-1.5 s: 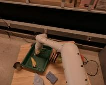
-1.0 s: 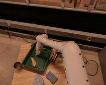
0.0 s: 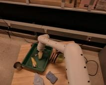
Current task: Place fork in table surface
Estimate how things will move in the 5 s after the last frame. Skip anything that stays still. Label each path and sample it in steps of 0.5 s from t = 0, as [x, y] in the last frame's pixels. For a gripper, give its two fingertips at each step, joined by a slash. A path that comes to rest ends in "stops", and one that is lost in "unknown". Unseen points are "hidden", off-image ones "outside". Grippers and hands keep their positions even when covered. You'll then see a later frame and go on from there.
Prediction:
metal fork: [41, 54] [42, 53] [43, 52] [44, 51] [45, 51] [46, 50] [47, 49] [49, 48] [54, 49] [58, 49] [59, 51]
robot's right gripper: [40, 59]/[38, 51] [39, 57]/[38, 53] [39, 55]/[39, 55] [39, 55]/[39, 54] [39, 52]/[38, 52] [40, 50]/[40, 49] [46, 50]/[46, 49] [49, 49]/[49, 48] [54, 48]/[54, 48] [58, 50]/[58, 49] [58, 51]/[58, 51]

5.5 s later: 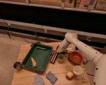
metal fork: [60, 52] [59, 52] [57, 51] [53, 52] [50, 53] [48, 56] [48, 60] [50, 60] [53, 61] [56, 62] [58, 63]
robot's right gripper: [58, 52]/[58, 52] [58, 52]/[58, 51] [57, 51]/[57, 51] [53, 52]/[53, 52] [50, 53]/[50, 53] [47, 56]/[47, 55] [48, 60]/[48, 59] [53, 62]/[53, 62] [56, 65]/[56, 64] [55, 64]/[56, 63] [57, 63]/[57, 63]

